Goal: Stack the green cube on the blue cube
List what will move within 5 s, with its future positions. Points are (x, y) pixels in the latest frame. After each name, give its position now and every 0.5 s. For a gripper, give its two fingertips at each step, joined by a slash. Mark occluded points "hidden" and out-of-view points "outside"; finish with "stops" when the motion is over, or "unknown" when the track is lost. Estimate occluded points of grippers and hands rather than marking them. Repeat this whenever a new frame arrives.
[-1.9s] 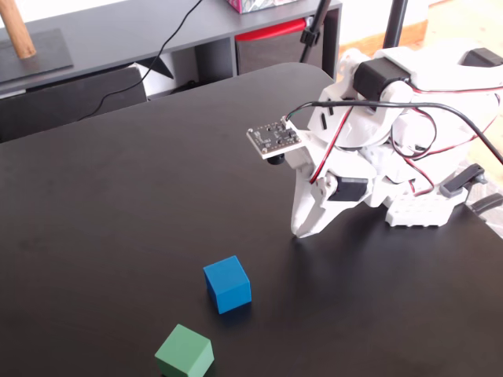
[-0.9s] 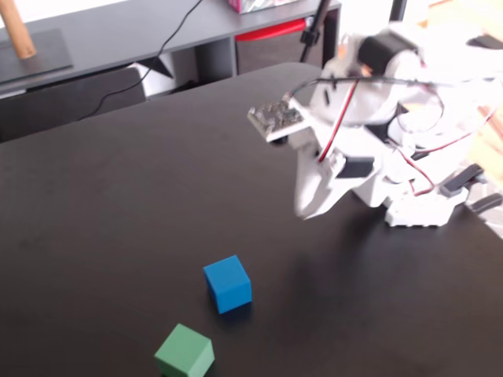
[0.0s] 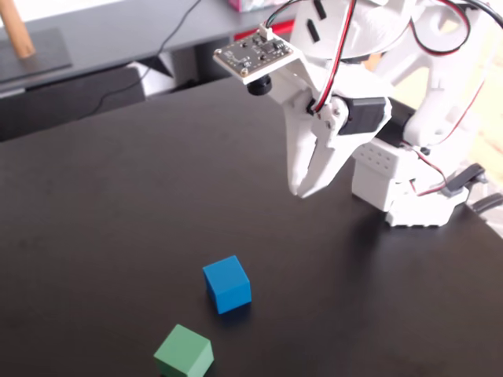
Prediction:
green cube: (185, 354) (185, 354) (185, 354) (185, 355) (185, 355) (185, 356) (177, 353) (169, 345) (199, 342) (227, 286) (223, 261)
gripper: (291, 196)/(291, 196) (273, 262)/(273, 262) (217, 323)/(217, 323) (172, 337)/(208, 375) (146, 335)/outside (155, 342)/outside (157, 352)/outside (165, 349)/(180, 367) (193, 343)/(209, 361) (217, 286)/(233, 304) (171, 235)/(180, 252)

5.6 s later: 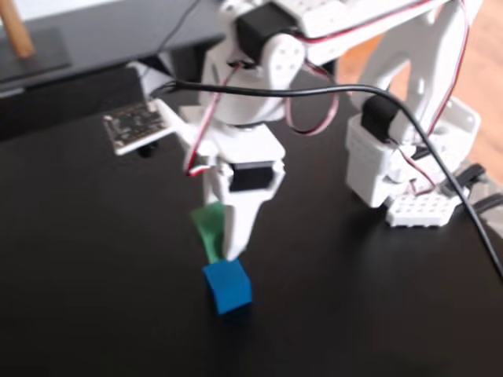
green cube: (217, 232) (217, 248) (218, 250) (221, 252) (227, 257) (224, 261) stops
gripper: (211, 236)/(218, 253) (204, 253)/(211, 270) (209, 256)/(216, 272) (214, 258)/(221, 274) (219, 261)/(226, 278) (212, 265)/(232, 307) (210, 262)/(231, 306) (203, 238)/(224, 284) (211, 183)/(214, 188) (256, 163)/(256, 163) (271, 202)/(271, 202)

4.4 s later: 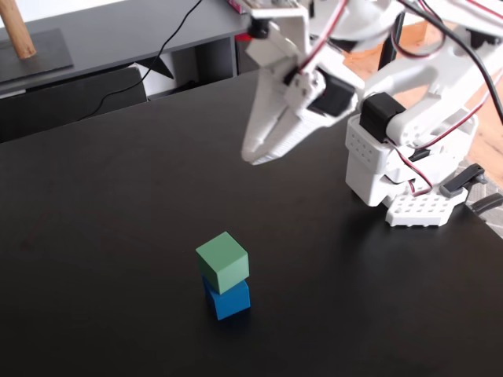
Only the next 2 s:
gripper: (247, 157)/(247, 157) (271, 194)/(271, 194) (269, 220)/(269, 220) (281, 229)/(281, 229) (296, 228)/(296, 228)

